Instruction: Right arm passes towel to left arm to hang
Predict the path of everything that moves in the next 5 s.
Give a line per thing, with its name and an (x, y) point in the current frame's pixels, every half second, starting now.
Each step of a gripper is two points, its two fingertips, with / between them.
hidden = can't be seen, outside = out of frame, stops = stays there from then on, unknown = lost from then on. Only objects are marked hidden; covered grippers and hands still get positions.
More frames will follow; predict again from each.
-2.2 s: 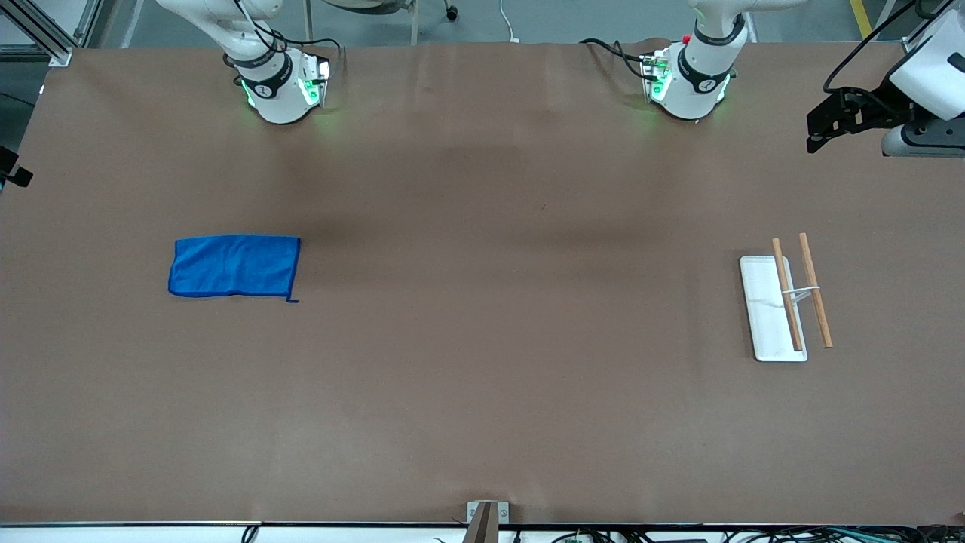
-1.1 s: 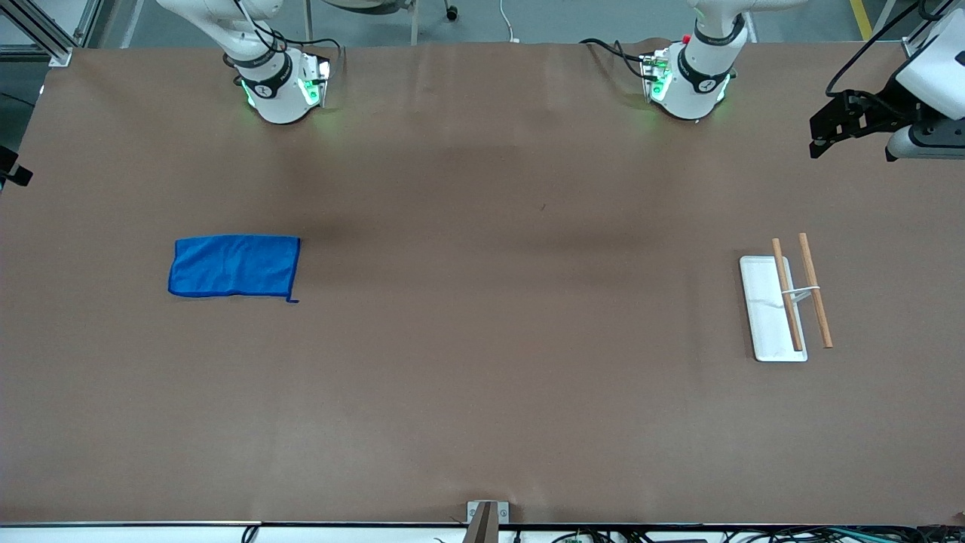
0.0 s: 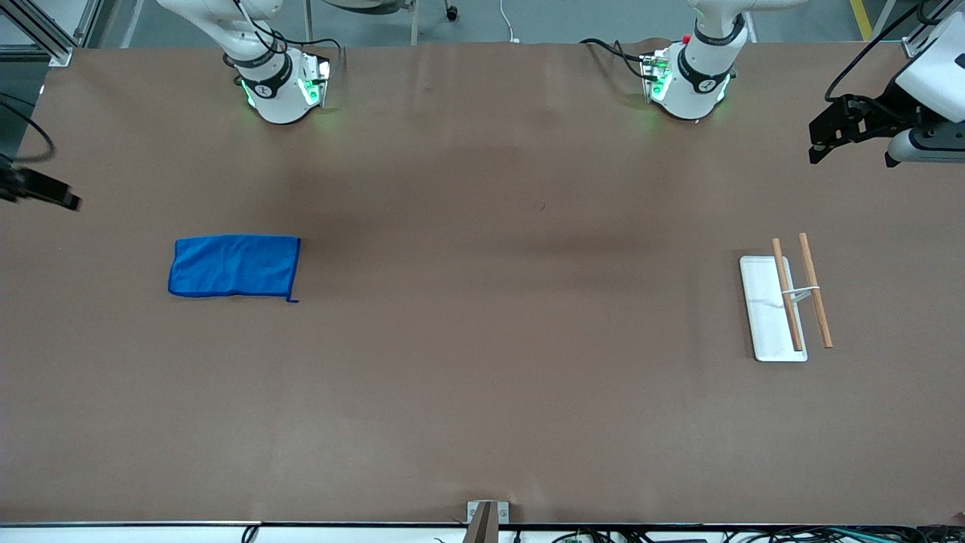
blue towel: (234, 265) (234, 265) (234, 265) (235, 266) (238, 267) (233, 263) (222, 252) (333, 252) (430, 236) (496, 212) (524, 204)
robot's left gripper: (814, 159)/(884, 162) (813, 159)/(883, 163) (813, 159)/(883, 163) (813, 159)/(882, 163) (813, 159)/(882, 163) (810, 159)/(879, 163) (801, 161)/(860, 169) (716, 206)/(748, 221) (629, 247)/(638, 257) (574, 247)/(567, 257) (581, 216)/(561, 224)
robot's right gripper: (19, 196)/(75, 204) (129, 249)/(172, 253) (175, 265)/(214, 268) (195, 268)/(232, 268) (208, 271)/(225, 271) (215, 261)/(216, 261) (200, 251)/(202, 251) (319, 253)/(320, 253) (425, 232)/(427, 232) (500, 198)/(501, 198) (520, 206)/(521, 205)

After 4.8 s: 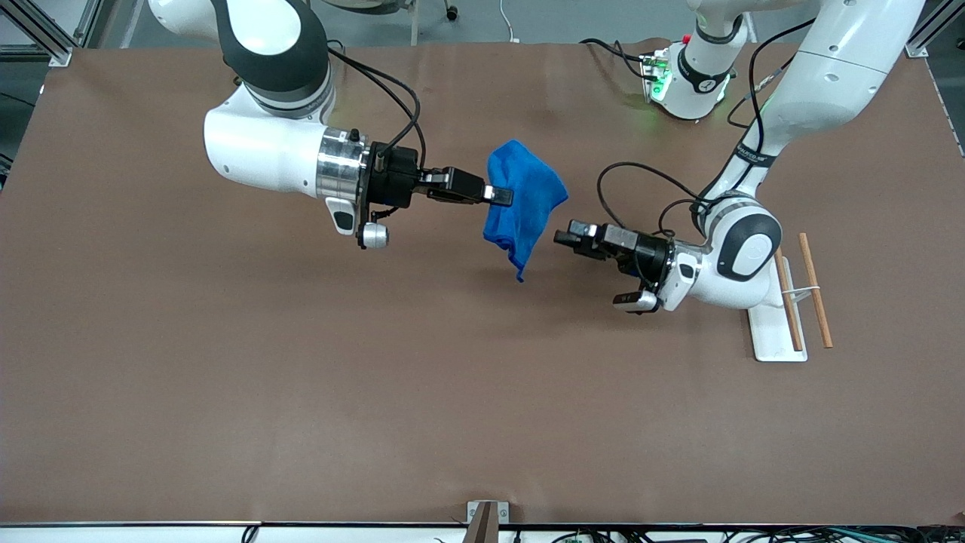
blue towel: (522, 202) (527, 207) (532, 212) (538, 219) (548, 236) (603, 273) (701, 321) (729, 300) (780, 297) (772, 298) (783, 288)
robot's left gripper: (569, 225)/(555, 234) (569, 207)/(547, 214) (564, 208)/(545, 214) (561, 233)/(543, 237) (553, 239)/(552, 239) (613, 274)/(612, 274) (699, 297)/(699, 297) (755, 295)/(755, 295) (796, 286)/(797, 285) (800, 280)/(800, 279) (828, 269)/(828, 268)
robot's right gripper: (513, 198)/(514, 198) (528, 211)/(529, 211) (528, 214)/(529, 213) (528, 214)/(529, 214) (528, 214)/(529, 213) (510, 227)/(520, 225) (383, 275)/(413, 273) (214, 273)/(248, 278) (38, 211)/(86, 224) outside/(40, 196) outside/(24, 187)

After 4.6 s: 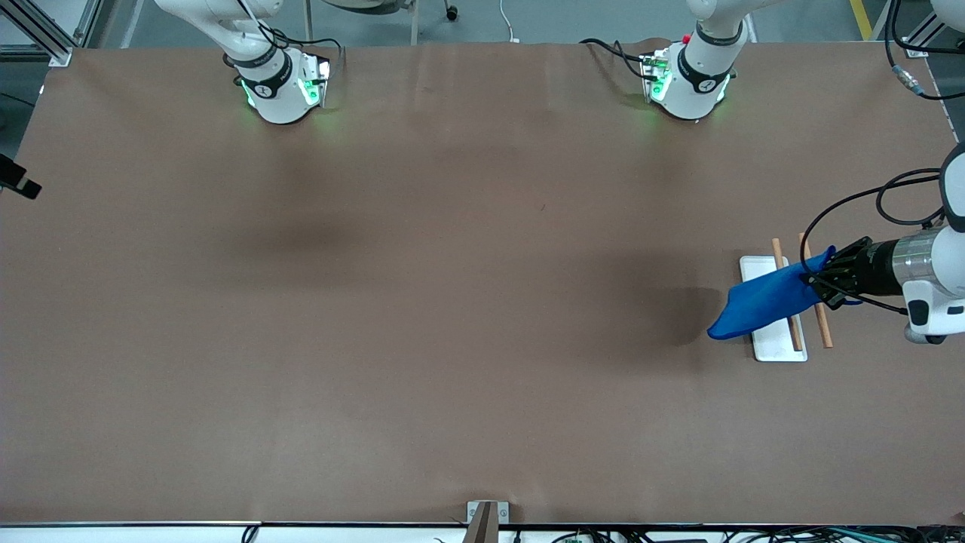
blue towel: (770, 299) (785, 286) (801, 275) (819, 280) (824, 281) (810, 282) (786, 285) stops
robot's left gripper: (803, 279)/(804, 278) (828, 267)/(829, 266) (847, 267)/(847, 266) (874, 274)/(875, 273) (882, 277)/(883, 277) (877, 281)/(882, 277) (891, 297)/(918, 277) (913, 286)/(958, 265) (907, 230)/outside (873, 195)/(942, 189) (817, 163)/(885, 160)

